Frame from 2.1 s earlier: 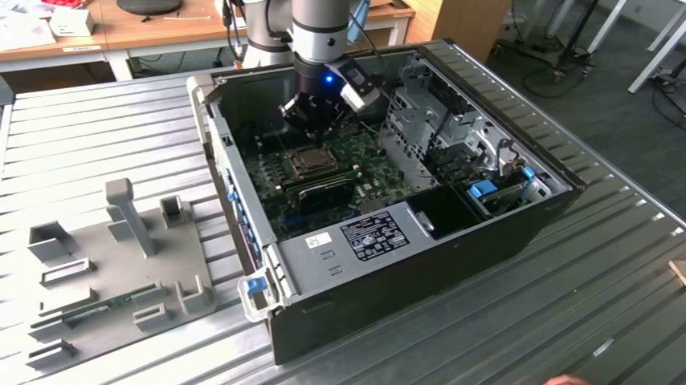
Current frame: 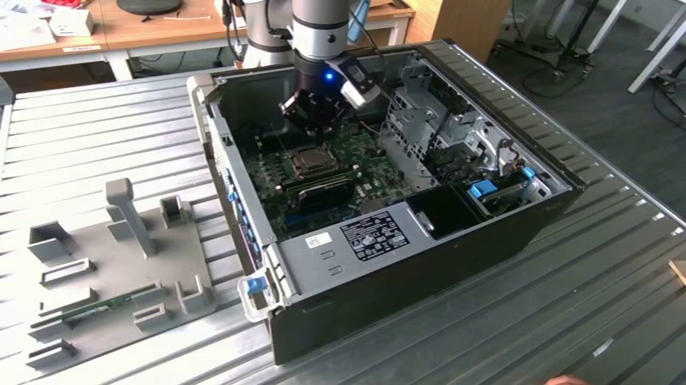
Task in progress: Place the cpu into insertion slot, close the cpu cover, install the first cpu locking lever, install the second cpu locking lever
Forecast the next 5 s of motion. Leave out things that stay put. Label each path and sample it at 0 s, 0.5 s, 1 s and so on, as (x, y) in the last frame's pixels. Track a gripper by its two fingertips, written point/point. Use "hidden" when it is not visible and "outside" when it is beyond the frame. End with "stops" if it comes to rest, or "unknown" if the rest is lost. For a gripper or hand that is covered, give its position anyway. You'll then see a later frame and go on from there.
gripper: (319, 141)/(319, 141) (319, 141)/(319, 141) (318, 141)/(318, 141) (317, 141)/(317, 141) (315, 142)/(315, 142) (314, 142)/(314, 142) (313, 142)/(313, 143) (309, 144)/(309, 144) (305, 145)/(305, 145) stops

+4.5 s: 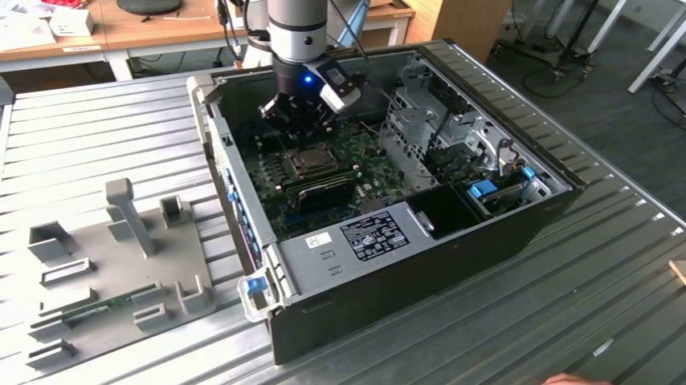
gripper: (302, 145)/(302, 145) (302, 146)/(302, 146) (301, 146)/(301, 146) (298, 146)/(298, 146) (298, 145)/(298, 145) (297, 144)/(297, 144) (291, 145)/(291, 145) stops

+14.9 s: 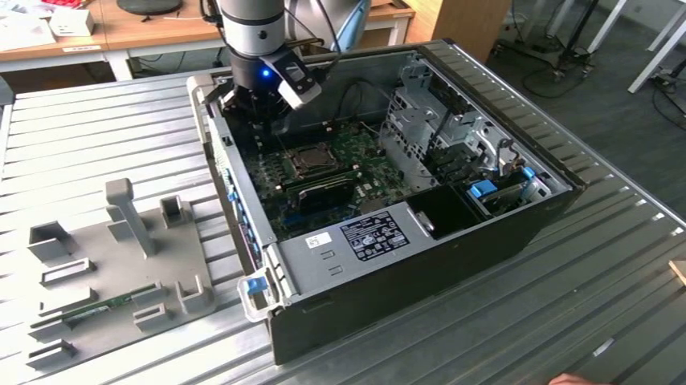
metal cpu locking lever: (282, 141) (282, 141) (282, 141) (283, 141) (287, 138) (294, 137) (301, 137) stops
gripper: (268, 134)/(268, 134) (267, 132)/(267, 132) (268, 131)/(268, 131) (275, 129)/(275, 129) (283, 127)/(282, 127) (290, 125)/(290, 125) stops

